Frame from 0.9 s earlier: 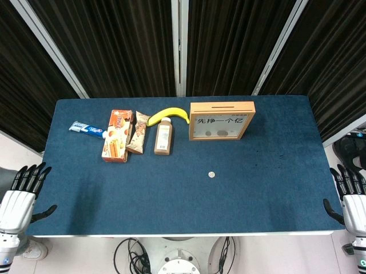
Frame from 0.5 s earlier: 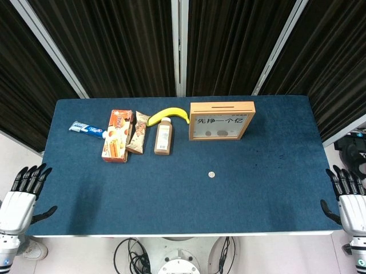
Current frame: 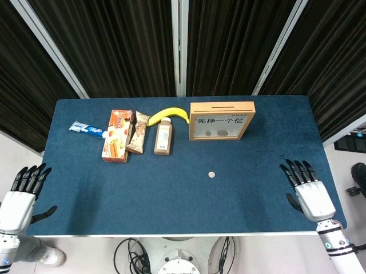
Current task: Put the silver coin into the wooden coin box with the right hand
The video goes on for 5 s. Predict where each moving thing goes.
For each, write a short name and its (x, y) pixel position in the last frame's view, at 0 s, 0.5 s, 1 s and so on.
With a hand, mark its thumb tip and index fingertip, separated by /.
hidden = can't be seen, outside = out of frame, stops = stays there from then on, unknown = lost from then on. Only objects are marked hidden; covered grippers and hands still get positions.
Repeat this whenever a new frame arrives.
left robot hand: (57, 207)/(51, 168) (53, 207)/(47, 168) (51, 207)/(45, 168) (49, 206)/(41, 167) (48, 205)/(40, 167) (47, 205)/(39, 167) (47, 205)/(38, 167) (46, 205)/(38, 167) (46, 205)/(38, 167) (43, 206)/(34, 167) (44, 207)/(34, 169)
right robot hand: (288, 194)/(281, 165) (244, 186)/(233, 165) (225, 182)/(215, 166) (217, 180)/(210, 169) (216, 180)/(210, 170) (216, 179)/(210, 171) (216, 179)/(210, 171) stops

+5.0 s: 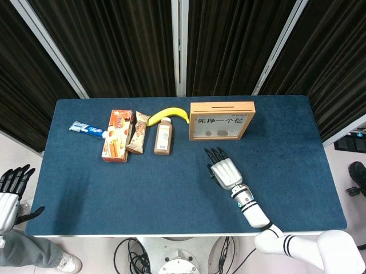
silver coin: (213, 176) (222, 164) (241, 137) (249, 110) (244, 100) (238, 103) hidden hidden hidden hidden hidden
left robot hand: (44, 207)/(34, 169) (45, 208)/(36, 169) (48, 210)/(41, 171) (50, 211)/(43, 171) (50, 209)/(43, 169) (50, 208)/(44, 169) (50, 208)/(43, 168) (48, 206)/(41, 166) (48, 205)/(40, 166) (47, 205)/(38, 166) (46, 205)/(37, 165)
right robot hand: (214, 177)/(211, 173) (223, 165)/(221, 160) (245, 140)/(242, 132) (252, 112)/(251, 106) (247, 103)/(246, 98) (241, 105)/(240, 100) (236, 108)/(235, 103) (232, 108)/(232, 103) (231, 108)/(230, 104) stops

